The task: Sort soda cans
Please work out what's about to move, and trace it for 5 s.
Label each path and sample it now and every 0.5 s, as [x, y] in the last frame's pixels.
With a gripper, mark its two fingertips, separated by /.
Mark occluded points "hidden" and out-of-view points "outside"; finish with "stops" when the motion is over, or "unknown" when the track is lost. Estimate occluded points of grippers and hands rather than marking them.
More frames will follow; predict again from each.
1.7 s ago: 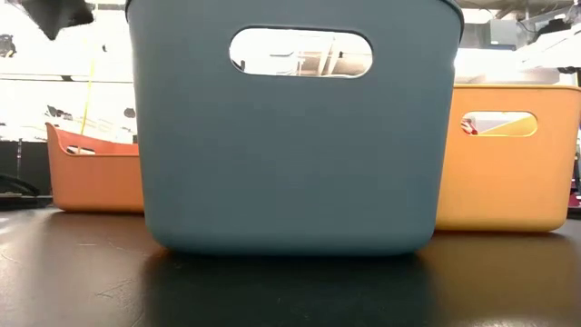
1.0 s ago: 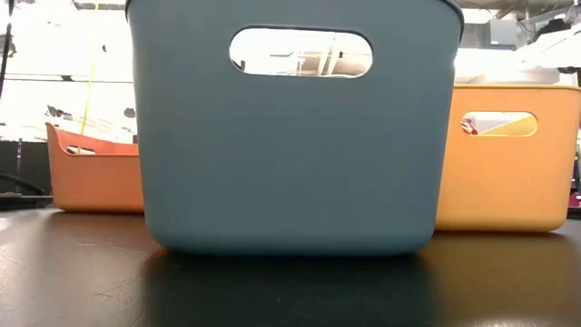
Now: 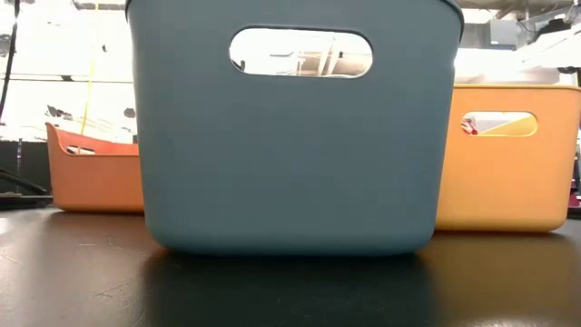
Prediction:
silver soda can with blue print: hidden hidden hidden hidden hidden [248, 29] [254, 54] [265, 80] hidden hidden hidden
left gripper: outside outside outside outside outside [222, 14]/[263, 5] [232, 43]/[273, 34] [243, 74]/[282, 65] [244, 107]/[282, 98] [229, 106]/[284, 98] [195, 68]/[251, 62]

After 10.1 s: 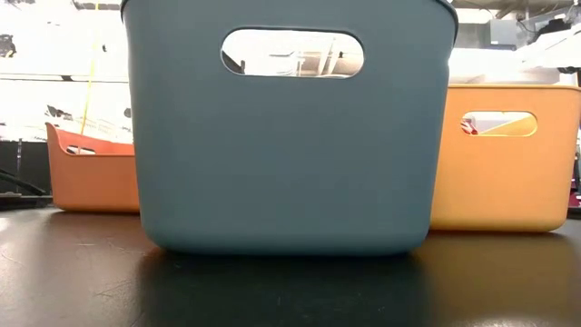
slim blue and silver Red Bull can: hidden [118, 15] hidden [100, 58] [120, 102] hidden hidden hidden hidden hidden hidden
left gripper: outside outside outside [110, 59]/[87, 56] [136, 98]/[115, 98] [180, 140]/[159, 140] [189, 154]/[168, 154] [190, 155]/[169, 155] [190, 156]/[170, 156] [192, 156]/[167, 156] [194, 155]/[163, 155]

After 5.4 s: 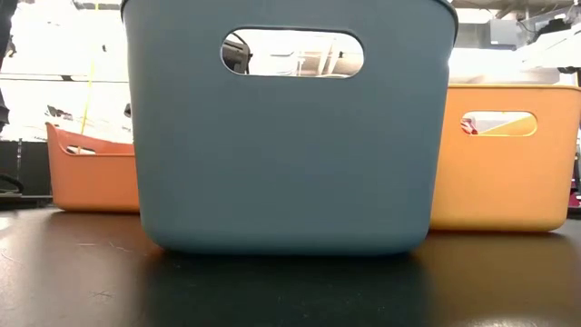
left gripper: [196, 154]/[161, 154] [199, 147]/[162, 147] [202, 140]/[163, 140] [201, 125]/[161, 125] [189, 94]/[150, 96] [169, 62]/[131, 71] outside outside [86, 57]/[92, 50] [98, 63]/[104, 56] [139, 64]/[144, 58]

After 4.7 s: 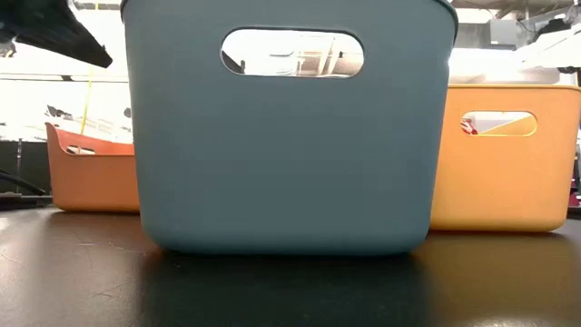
blue plastic bin: [288, 122] [288, 122] [288, 122] [288, 122] [288, 122] [288, 122] [288, 122] [288, 122] [286, 122] [258, 123] [204, 129]
left gripper: [106, 67]/[112, 60] [160, 62]/[165, 56] [177, 79]/[181, 74] [169, 110]/[173, 105] [161, 131]/[166, 126] [171, 123]/[175, 118] [186, 101]/[191, 97] [184, 87]/[189, 82] [169, 82]/[174, 77] [127, 109]/[132, 104] [91, 127]/[95, 123]
right gripper: outside [250, 67]/[253, 73] [248, 82]/[252, 87] [245, 108]/[250, 112] [253, 124]/[258, 127] [278, 131]/[284, 134] [305, 137]/[310, 140] [305, 143]/[311, 145] [299, 152]/[305, 155] [298, 158]/[303, 161] [300, 157]/[306, 159]

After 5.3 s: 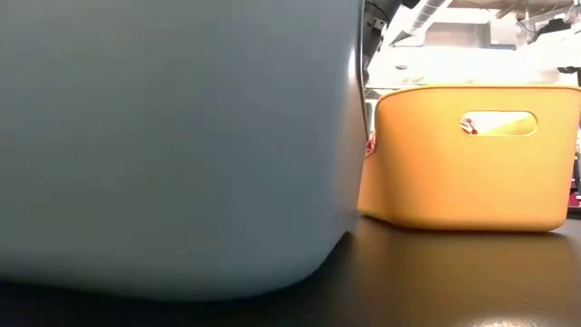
blue plastic bin: [172, 136] [167, 142] [165, 144] [163, 147] [158, 153] [153, 160] [150, 163] stops
left gripper: [77, 127]/[82, 123] [64, 123]/[68, 118] [59, 118]/[64, 114] [54, 114]/[59, 109] [54, 107]/[59, 102] [53, 100]/[60, 95] [53, 95]/[60, 91] outside outside outside [33, 33]/[37, 25]
right gripper: [304, 154]/[310, 157] [307, 152]/[312, 154] [307, 149]/[312, 151] [307, 145]/[312, 148] [305, 133]/[311, 135] [303, 120]/[309, 123] [301, 112]/[308, 114] [301, 109]/[307, 112] [299, 106]/[306, 109] [291, 108]/[297, 111] [284, 111]/[290, 114]

